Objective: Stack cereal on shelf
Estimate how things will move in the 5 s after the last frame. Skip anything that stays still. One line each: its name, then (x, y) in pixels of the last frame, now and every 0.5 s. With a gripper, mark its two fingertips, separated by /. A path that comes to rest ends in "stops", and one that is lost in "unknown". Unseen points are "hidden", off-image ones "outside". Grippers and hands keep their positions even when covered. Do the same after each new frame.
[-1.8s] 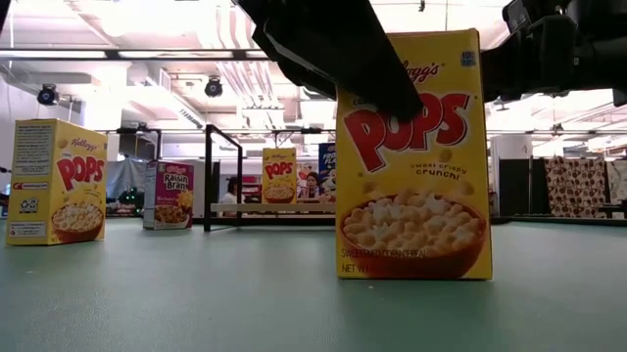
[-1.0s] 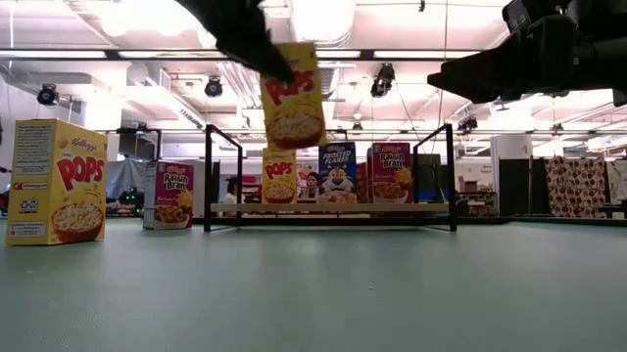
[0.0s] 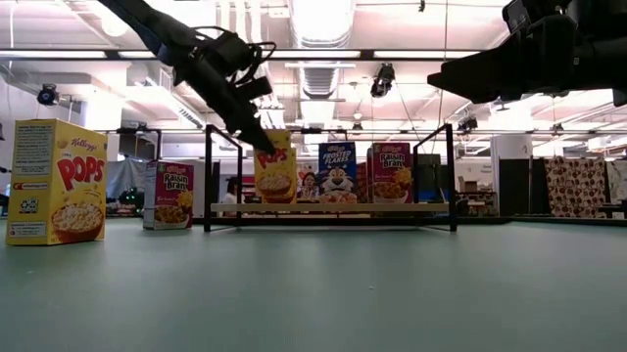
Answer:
robot's left gripper: (273, 150)/(274, 153) (277, 157)/(278, 160) (279, 159)/(280, 162) (278, 144)/(279, 147) (276, 123)/(278, 124) (263, 91)/(269, 91) (225, 91)/(241, 89) (161, 104)/(181, 96) (72, 97)/(105, 94) (51, 118)/(87, 120) (49, 146)/(88, 148)

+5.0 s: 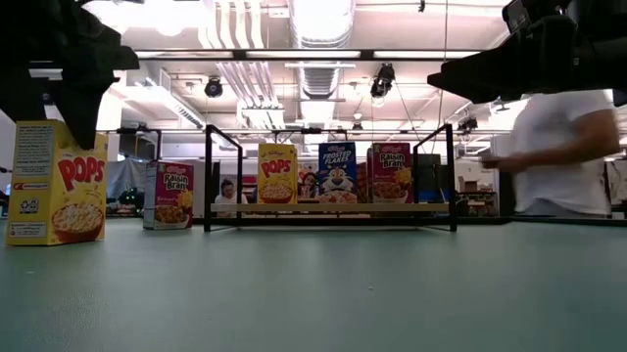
yellow Corn Pops cereal box: (58, 182) (67, 183) (74, 183) (112, 165) (166, 139) (223, 134) (272, 136) (275, 149) (279, 165) (276, 167) (274, 168)
robot's left gripper: (49, 146)/(88, 148) (61, 153)/(90, 153) (69, 154)/(92, 153) (92, 142)/(113, 138) (147, 114)/(165, 104) (240, 94)/(249, 90) (268, 113)/(270, 114) (273, 126)/(273, 126) (273, 148)/(274, 149) stops

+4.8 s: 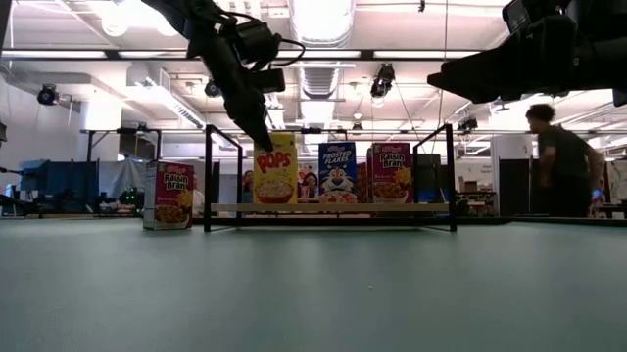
robot's left gripper: (271, 151)/(271, 151) (270, 148)/(271, 146) (267, 147)/(269, 145) (257, 123)/(260, 117) (208, 117)/(217, 109) (165, 129)/(180, 129) (162, 140)/(179, 142) (157, 155)/(174, 155) (161, 167)/(177, 168) (160, 177)/(175, 179) (158, 176)/(168, 176)

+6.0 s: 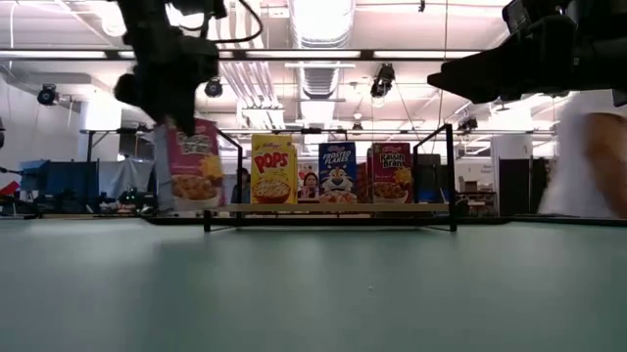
purple Raisin Bran cereal box: (189, 164) (261, 160) (324, 159) (339, 171) (345, 182) (341, 185) (338, 188) stops
robot's left gripper: (179, 142)/(190, 137) (264, 134)/(275, 130) (313, 137)/(325, 132) (324, 145)/(337, 141) (331, 156)/(344, 153) (336, 145)/(353, 139) (253, 97)/(275, 86) outside/(35, 14) outside outside outside

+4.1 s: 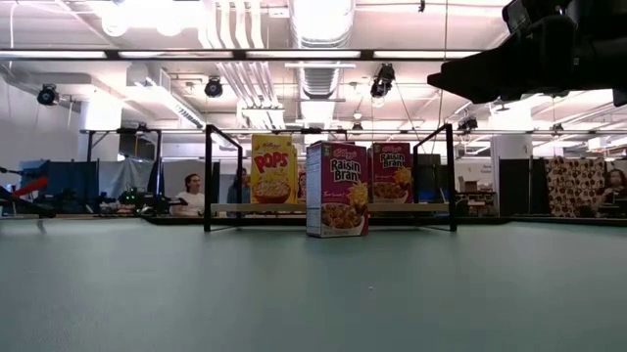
purple Raisin Bran cereal box: (337, 189) (337, 189) (337, 189) (337, 189) (337, 189) (338, 189) (343, 189) (361, 190) (378, 191) (384, 191) (387, 192)
blue Frosted Flakes cereal box: hidden hidden hidden hidden (135, 158) (243, 168) (287, 180) (305, 179) (323, 178) (331, 169) (335, 161)
robot's left gripper: outside outside outside outside (133, 122)/(156, 121) (243, 140)/(258, 140) (284, 155)/(299, 153) (320, 158)/(334, 155) (321, 156)/(334, 153) (328, 137)/(337, 135) (333, 134)/(338, 133)

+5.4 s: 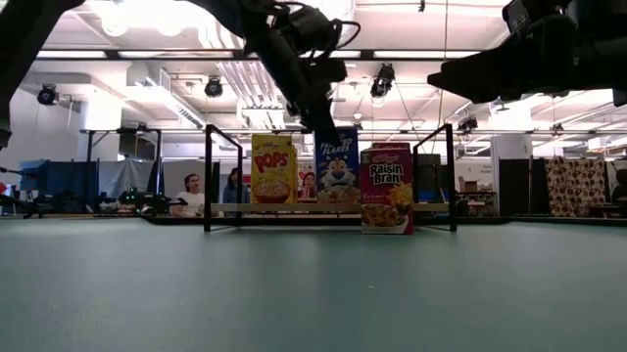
robot's left gripper: (335, 143)/(338, 143) (338, 149)/(341, 149) (342, 146)/(345, 146) (340, 133)/(344, 132) (337, 85)/(341, 78) (269, 77)/(275, 69) (233, 109)/(237, 98) (214, 135)/(219, 124) (201, 147)/(206, 137) (188, 139)/(190, 130) (171, 138)/(171, 130)

